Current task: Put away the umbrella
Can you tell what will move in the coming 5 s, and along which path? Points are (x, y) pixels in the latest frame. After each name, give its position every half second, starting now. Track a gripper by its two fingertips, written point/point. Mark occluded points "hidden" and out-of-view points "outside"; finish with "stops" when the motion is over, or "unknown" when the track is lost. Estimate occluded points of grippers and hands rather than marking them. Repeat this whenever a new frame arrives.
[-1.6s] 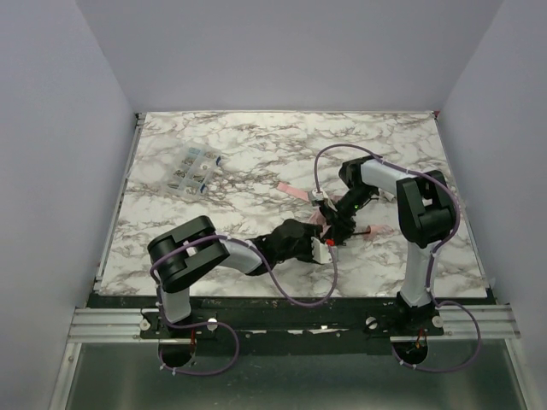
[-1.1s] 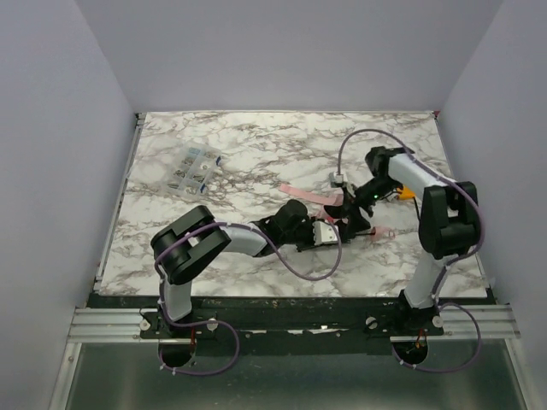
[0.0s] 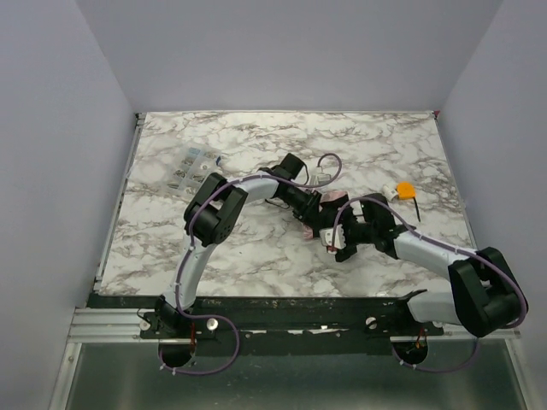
pink and black folded umbrella: (339, 223) (337, 220) (335, 218) (331, 219) (328, 229) (331, 241) (336, 239) (340, 236) (338, 236) (335, 235) (332, 233)
robot's left gripper: (319, 232)/(321, 233) (318, 234)/(320, 235) (303, 221)/(316, 228) (256, 214)/(275, 229) (300, 234)/(306, 262) (313, 242)/(314, 256) (321, 243)/(321, 248) (320, 240)/(322, 243) (318, 244)/(320, 245) (294, 223)/(308, 230) (274, 228)/(286, 248)
robot's right gripper: (333, 245)/(328, 218) (331, 231)/(328, 213) (327, 226)/(325, 216) (324, 233)/(322, 223) (319, 245)/(317, 238) (322, 257)/(321, 254) (342, 223)/(343, 207) (350, 251)/(346, 220) (333, 245)/(330, 229) (330, 240)/(328, 231) (327, 243)/(325, 235)

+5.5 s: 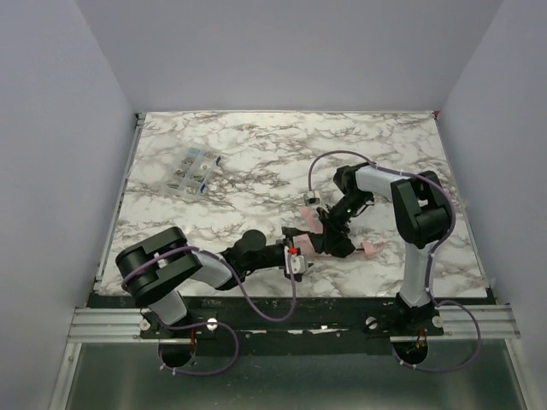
robot's left gripper: (311, 233)/(314, 262) (322, 249)/(321, 262) (325, 250)/(325, 256) (324, 242)/(324, 248) stops
robot's right gripper: (326, 253)/(324, 248) (328, 261)/(327, 257) (341, 229)/(342, 212) (349, 240)/(346, 210) (347, 256)/(344, 229) (346, 240)/(347, 234) (350, 226)/(350, 222) (345, 224)/(351, 203) (351, 253)/(347, 231) (346, 254)/(342, 241) (342, 254)/(337, 236)

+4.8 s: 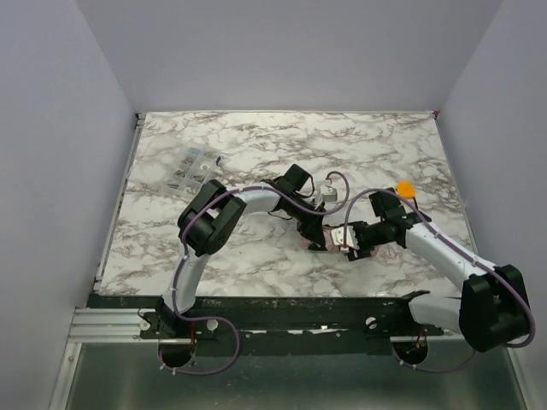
robot's right gripper: (344, 253)/(340, 236) (339, 246)/(336, 237) (335, 243)/(334, 242) (332, 246)/(332, 246) (329, 246)/(329, 245) (328, 261)/(324, 245) (335, 243)/(334, 222) (338, 241)/(339, 233) (333, 237)/(334, 235) (328, 239)/(328, 238) (331, 239)/(332, 213)

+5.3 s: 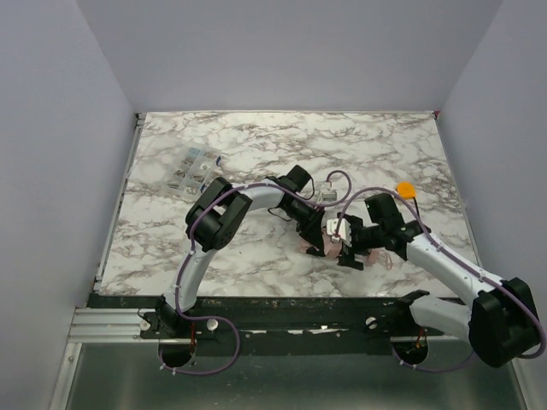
pink and black folded umbrella: (338, 247) (337, 246) (335, 244) (329, 241) (327, 242) (329, 247) (333, 245) (336, 240) (335, 238) (330, 235) (327, 235)
robot's left gripper: (321, 248)/(322, 250) (321, 248)/(322, 250) (314, 243)/(315, 247) (286, 223)/(294, 231) (285, 234)/(293, 262) (312, 238)/(311, 265) (318, 248)/(317, 257) (320, 242)/(321, 249) (319, 241)/(321, 245) (305, 233)/(313, 243) (268, 226)/(282, 249)
robot's right gripper: (337, 262)/(336, 231) (329, 254)/(328, 236) (322, 251)/(320, 239) (320, 253)/(318, 242) (318, 253)/(316, 245) (318, 260)/(317, 254) (336, 232)/(336, 213) (347, 255)/(343, 224) (331, 250)/(326, 230) (322, 241)/(320, 232) (320, 244)/(318, 235)

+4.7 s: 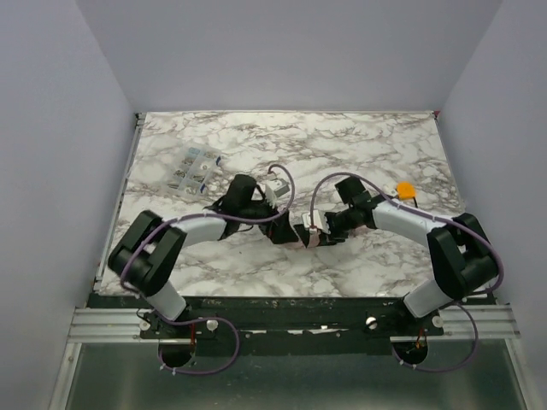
robot's left gripper: (288, 223)/(300, 239) (286, 235)/(294, 265) (311, 232)/(312, 253) (318, 235)/(318, 238) (321, 230)/(321, 233) (320, 234)/(321, 236) (318, 234)/(319, 236) (308, 228)/(314, 237) (278, 210)/(293, 229) (296, 227)/(302, 256) (305, 222)/(308, 238)
robot's right gripper: (321, 242)/(319, 233) (319, 244)/(317, 237) (320, 252)/(318, 246) (338, 235)/(338, 216) (342, 249)/(338, 218) (334, 243)/(330, 216) (330, 236)/(329, 230) stops

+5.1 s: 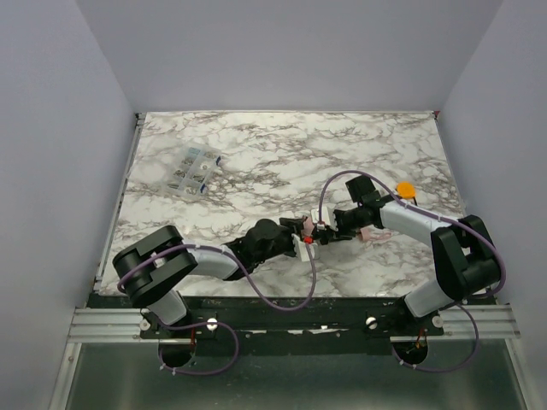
robot's left gripper: (307, 221)/(309, 237) (307, 232)/(307, 232) (306, 230)/(306, 230) (305, 236)/(305, 237) (286, 195)/(298, 205) (287, 201)/(296, 198) (289, 209)/(293, 208) (289, 208)/(289, 208) (284, 209)/(284, 209) (285, 202)/(285, 202) (284, 204)/(285, 202)

